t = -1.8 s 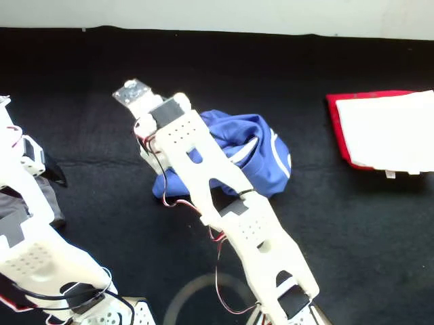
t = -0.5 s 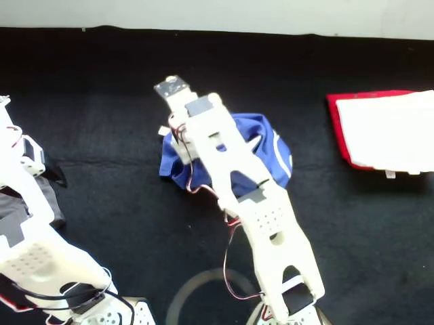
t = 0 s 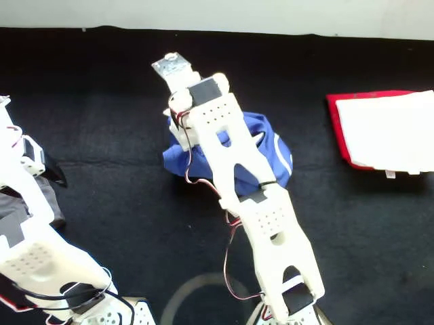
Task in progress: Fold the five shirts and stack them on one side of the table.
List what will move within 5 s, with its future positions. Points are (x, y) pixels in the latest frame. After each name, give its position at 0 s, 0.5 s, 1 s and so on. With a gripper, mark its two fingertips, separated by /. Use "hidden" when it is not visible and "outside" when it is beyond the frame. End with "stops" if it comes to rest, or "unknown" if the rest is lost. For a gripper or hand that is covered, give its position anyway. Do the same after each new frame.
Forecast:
blue printed T-shirt: (228, 153) (214, 167) (213, 167) (210, 169) (208, 167) (208, 162) (210, 159) (222, 159) (234, 160) (242, 161) (241, 165)
left gripper: (67, 188)/(64, 186) (67, 188)/(64, 186) (67, 188)/(64, 186) (67, 188)/(64, 186) (70, 186)/(67, 184) (76, 184)/(72, 183) (87, 181)/(83, 180) (121, 174)/(116, 173) (156, 166)/(149, 166) (182, 163)/(173, 163) (176, 173)/(165, 177)
right gripper: (190, 143)/(196, 138) (166, 187)/(172, 182) (167, 188)/(174, 181) (182, 170)/(197, 159) (195, 149)/(210, 139) (206, 126)/(217, 120) (224, 108)/(232, 105) (269, 106)/(277, 104) (315, 103)/(321, 102) (350, 103)/(356, 103) (347, 110)/(352, 110)

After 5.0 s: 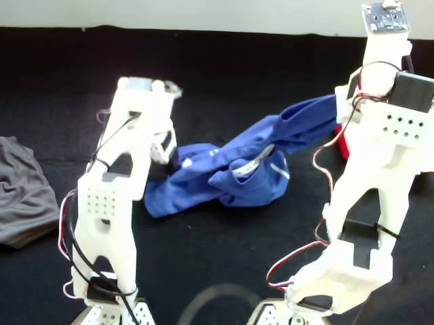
blue printed T-shirt: (241, 165) (243, 169) (241, 171) (239, 175) (235, 179) (235, 179) (235, 179) (235, 176) (235, 177) (239, 166) (253, 133)
left gripper: (176, 173)/(165, 177) (175, 207)/(170, 199) (167, 196)/(153, 192) (174, 227)/(157, 214) (174, 240)/(160, 227) (169, 229)/(155, 218) (161, 229)/(153, 221) (159, 215)/(153, 210) (161, 219)/(157, 216) (150, 190)/(145, 186) (136, 123)/(130, 120)
right gripper: (347, 110)/(352, 110) (353, 116)/(359, 116) (349, 126)/(355, 127) (349, 126)/(355, 127) (349, 126)/(355, 127) (349, 126)/(355, 127) (349, 126)/(355, 127) (349, 126)/(355, 127) (349, 126)/(355, 127) (352, 113)/(357, 113) (360, 75)/(366, 76)

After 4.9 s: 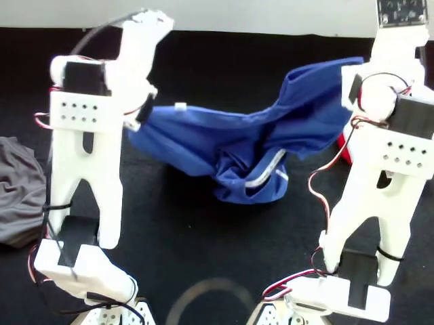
blue printed T-shirt: (252, 132) (260, 135) (268, 139) (270, 127) (271, 134) (274, 179) (257, 179) (231, 145) (222, 129) (227, 145) (227, 157)
left gripper: (140, 127)/(135, 125) (116, 103)/(110, 101) (92, 79)/(85, 77) (62, 67)/(52, 63) (54, 79)/(41, 74) (50, 127)/(39, 118) (61, 121)/(52, 113) (87, 75)/(79, 71) (106, 65)/(99, 63) (123, 95)/(118, 95) (125, 128)/(120, 127)
right gripper: (360, 75)/(366, 76) outside outside outside outside outside outside (363, 7)/(374, 9) (325, 25)/(332, 25) (306, 71)/(313, 71) (303, 105)/(309, 105)

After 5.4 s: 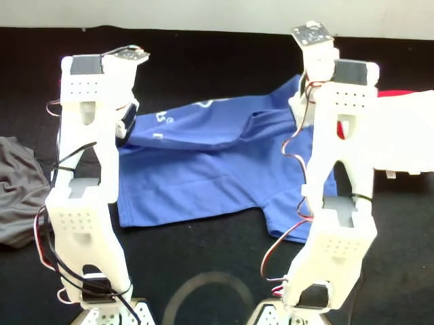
blue printed T-shirt: (229, 160) (229, 164) (229, 168) (229, 170) (229, 172) stops
left gripper: (123, 146)/(118, 144) (128, 167)/(123, 166) (133, 189)/(128, 188) (135, 197)/(130, 195) (137, 205)/(132, 202) (138, 213)/(134, 210) (144, 205)/(126, 200) (146, 202)/(127, 195) (151, 211)/(138, 208) (149, 212)/(142, 210) (149, 212)/(143, 211)
right gripper: (306, 116)/(312, 117) (323, 139)/(329, 140) (340, 162)/(346, 163) (340, 174)/(346, 176) (340, 186)/(345, 188) (340, 198)/(345, 200) (334, 194)/(350, 199) (319, 182)/(341, 185) (302, 178)/(324, 174) (293, 186)/(316, 177) (290, 201)/(312, 191)

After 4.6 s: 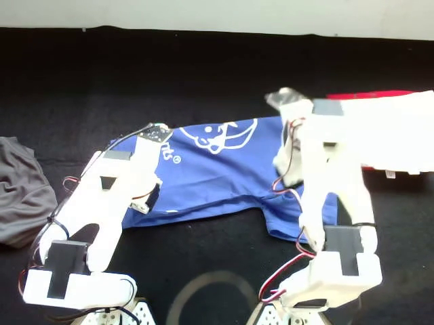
left gripper: (149, 212)/(143, 211) (149, 212)/(143, 211) (149, 212)/(143, 211) (149, 212)/(143, 211) (149, 212)/(143, 211) (147, 213)/(142, 211) (146, 214)/(141, 212) (144, 211)/(139, 209) (139, 192)/(133, 191) (134, 173)/(127, 172) (127, 157)/(120, 155)
right gripper: (291, 188)/(314, 178) (290, 205)/(312, 195) (289, 222)/(309, 211) (289, 227)/(305, 219) (291, 224)/(299, 220) (300, 222)/(307, 221) (312, 221)/(318, 220) (320, 214)/(326, 215) (312, 188)/(318, 189) (304, 162)/(311, 162) (300, 142)/(306, 142)

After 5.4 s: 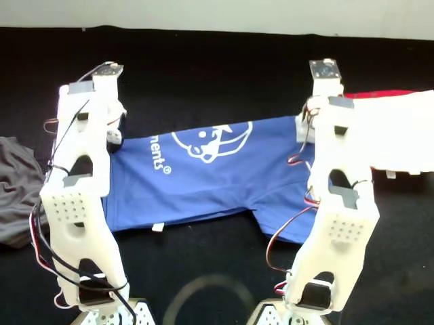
left gripper: (115, 152)/(109, 150) (101, 123)/(96, 123) (132, 166)/(125, 165) (135, 217)/(129, 216) stops
right gripper: (307, 144)/(314, 144) (321, 123)/(329, 123) (313, 135)/(323, 135) (298, 217)/(312, 211) (294, 251)/(314, 234) (299, 251)/(317, 228) (301, 247)/(316, 225) (304, 238)/(313, 226) (304, 233)/(309, 227) (303, 235)/(308, 229) (302, 237)/(307, 231)

